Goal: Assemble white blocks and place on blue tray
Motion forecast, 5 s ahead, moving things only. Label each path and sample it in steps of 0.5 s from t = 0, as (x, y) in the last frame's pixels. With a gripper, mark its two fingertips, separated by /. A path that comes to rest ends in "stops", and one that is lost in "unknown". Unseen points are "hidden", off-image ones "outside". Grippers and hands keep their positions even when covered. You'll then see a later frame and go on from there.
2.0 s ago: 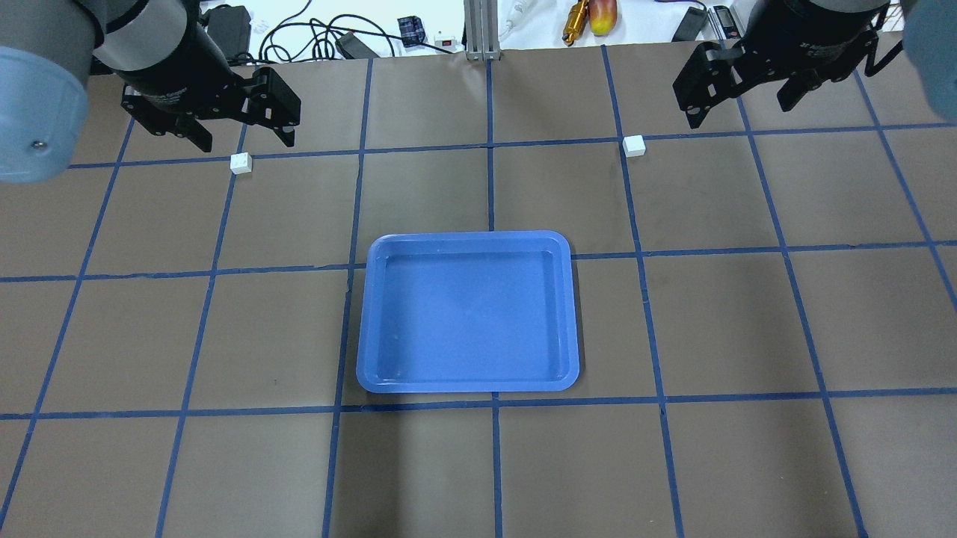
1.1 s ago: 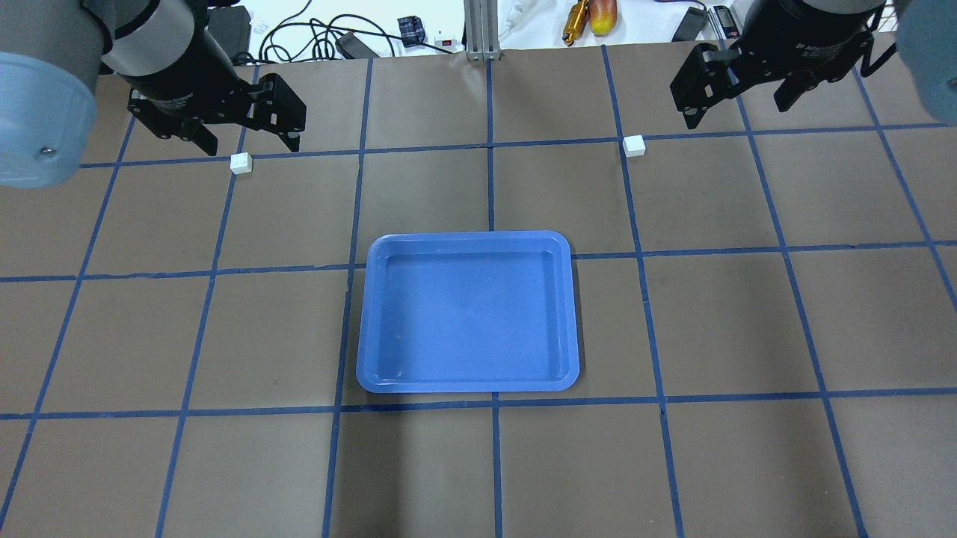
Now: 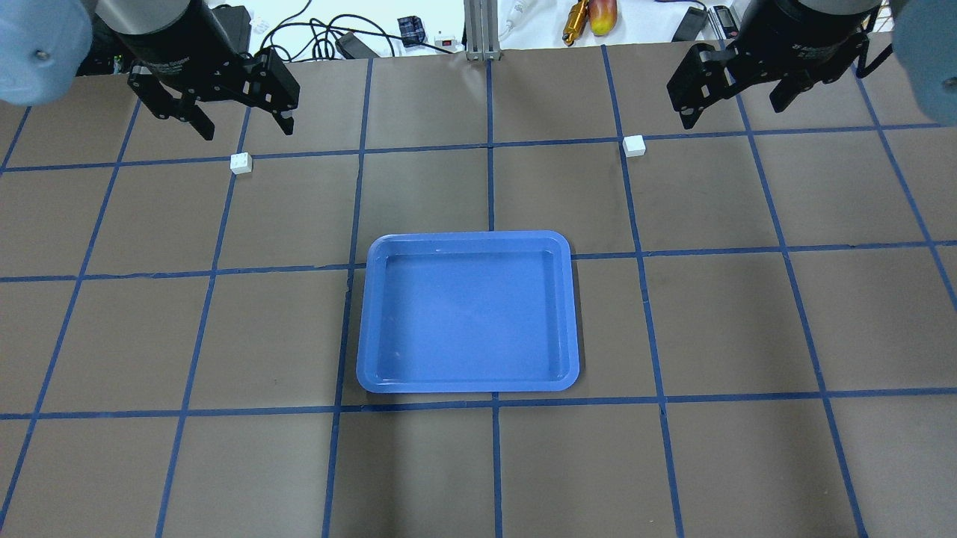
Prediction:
white studded block: (241, 163) (241, 163) (241, 163) (241, 163) (241, 163) (241, 163) (240, 162) (257, 158) (303, 154) (369, 183) (420, 228)
robot's left gripper: (217, 135)/(288, 129) (217, 127)/(279, 120) (201, 145)/(252, 139) (196, 156)/(244, 151) (212, 161)/(258, 154) (221, 162)/(263, 157) (232, 163)/(257, 160) (239, 158)/(257, 156) (295, 154)/(314, 152) (357, 186)/(377, 182) (416, 227)/(438, 223)
robot's right gripper: (687, 121)/(770, 107) (687, 120)/(770, 106) (687, 120)/(770, 106) (687, 120)/(770, 106) (688, 121)/(770, 107) (688, 122)/(770, 107) (688, 121)/(770, 107) (686, 121)/(767, 108) (676, 118)/(737, 100) (674, 129)/(706, 96) (681, 133)/(689, 94)

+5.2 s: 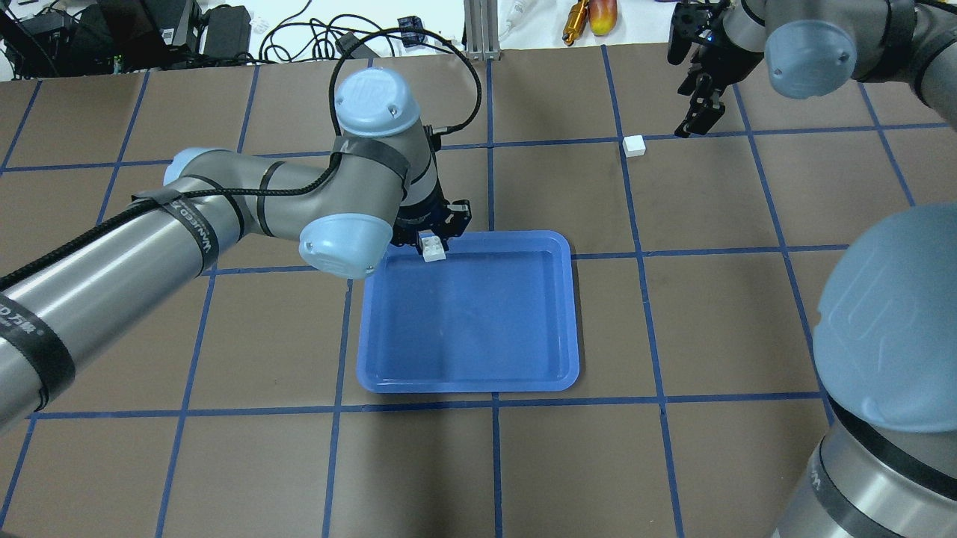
white studded block: (432, 248) (449, 275) (461, 296) (460, 301) (459, 307) stops
white smooth block: (634, 145) (634, 145) (634, 145) (634, 145) (634, 145) (634, 145) (633, 144) (631, 140) (608, 133) (578, 131) (538, 198)
robot's left gripper: (424, 249)/(445, 245) (447, 283)/(467, 281) (452, 294)/(472, 293) (452, 300)/(472, 298) (450, 307)/(472, 304) (442, 305)/(480, 299) (445, 283)/(465, 278) (441, 274)/(448, 272) (433, 280)/(434, 280) (432, 283)/(432, 283) (431, 292)/(432, 292)
robot's right gripper: (679, 134)/(682, 95) (665, 151)/(658, 108) (653, 155)/(641, 118) (648, 153)/(640, 120) (645, 151)/(638, 119) (643, 151)/(637, 124) (640, 150)/(636, 129) (639, 145)/(636, 130) (636, 132)/(633, 116) (580, 137)/(578, 120) (524, 200)/(524, 181)

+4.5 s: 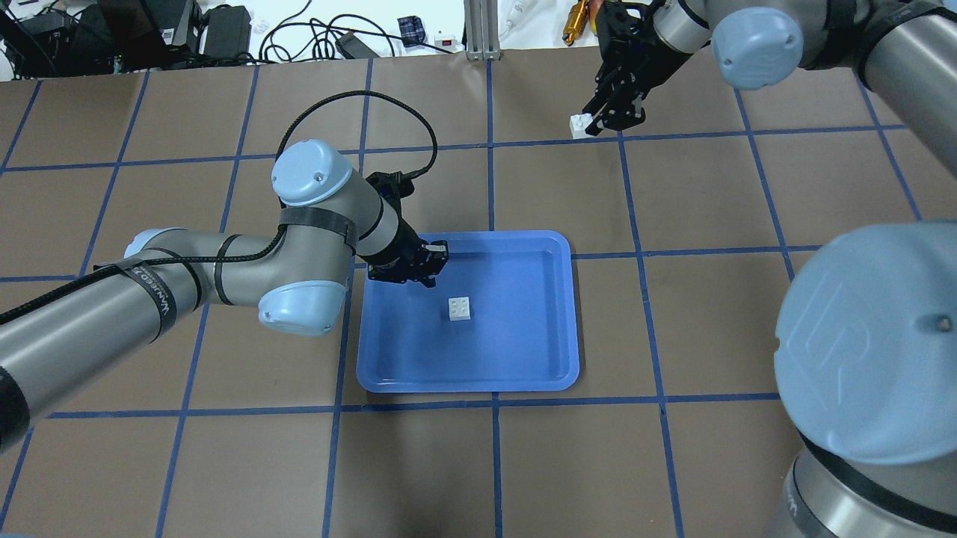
white smooth block: (582, 126) (542, 192) (511, 250) (506, 279) (498, 288) (492, 300) (488, 308) (481, 310) stops
robot's right gripper: (586, 134)/(583, 117) (527, 193)/(526, 175) (518, 264)/(520, 245) (508, 288)/(511, 269) (502, 296)/(505, 277) (496, 306)/(496, 287) (493, 315)/(494, 296) (486, 321)/(487, 301) stops

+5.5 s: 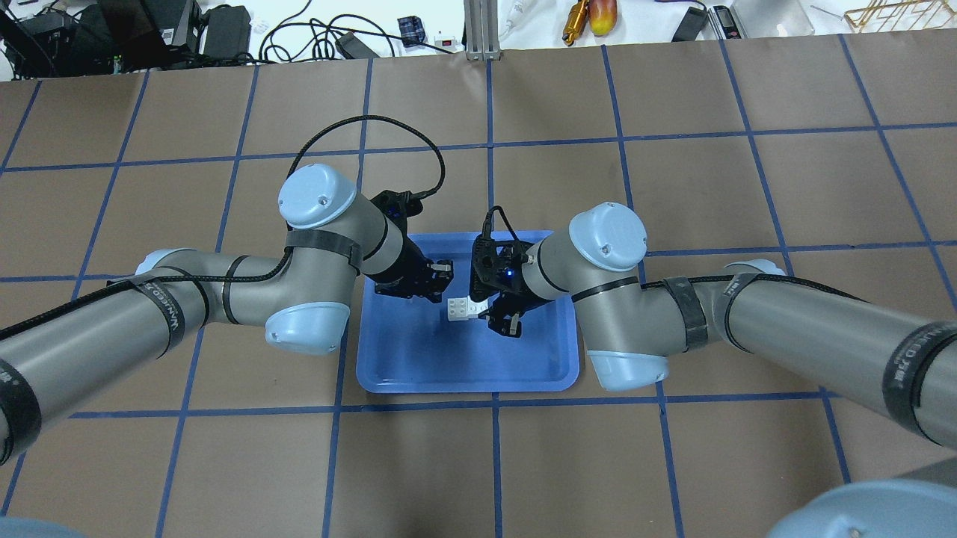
robot's left gripper: (439, 297)/(439, 297) (439, 297)/(439, 297) (440, 298)/(440, 298) (440, 298)/(440, 298) (440, 299)/(440, 299) (441, 302)/(442, 302) (445, 305)/(446, 305) (451, 309)/(451, 308) (442, 284)/(444, 283) (387, 223)/(395, 221) (271, 177)/(288, 177)
robot's right gripper: (483, 314)/(484, 295) (483, 315)/(484, 296) (483, 319)/(485, 300) (484, 323)/(487, 290) (490, 319)/(496, 266) (535, 299)/(546, 242) (621, 249)/(639, 189) (674, 185)/(720, 137) (683, 141)/(759, 122) (652, 159)/(735, 153) (655, 180)/(737, 170)

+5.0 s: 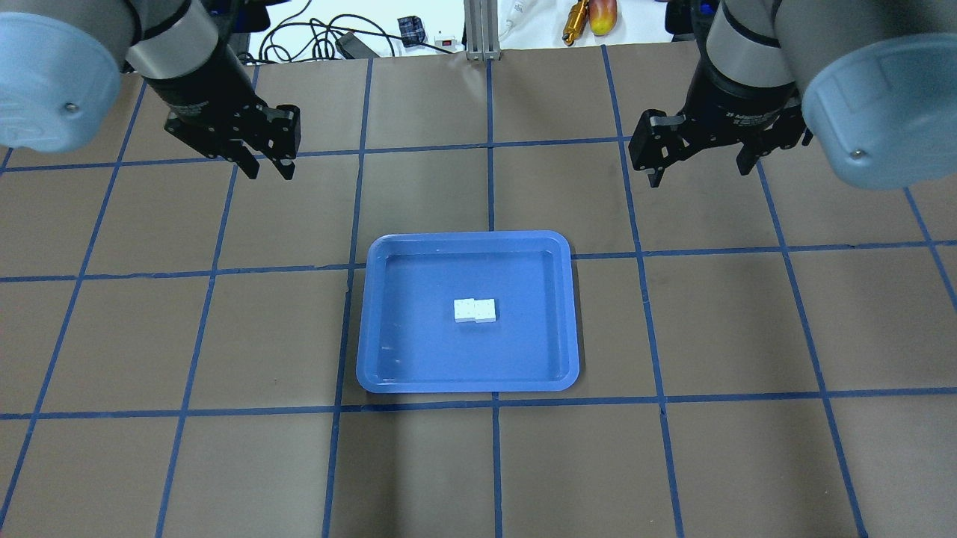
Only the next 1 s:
robot's left gripper: (265, 173)/(285, 173) (195, 138)/(270, 141) (202, 142)/(279, 143)
robot's right gripper: (655, 180)/(737, 170) (650, 166)/(730, 158) (672, 157)/(753, 151)

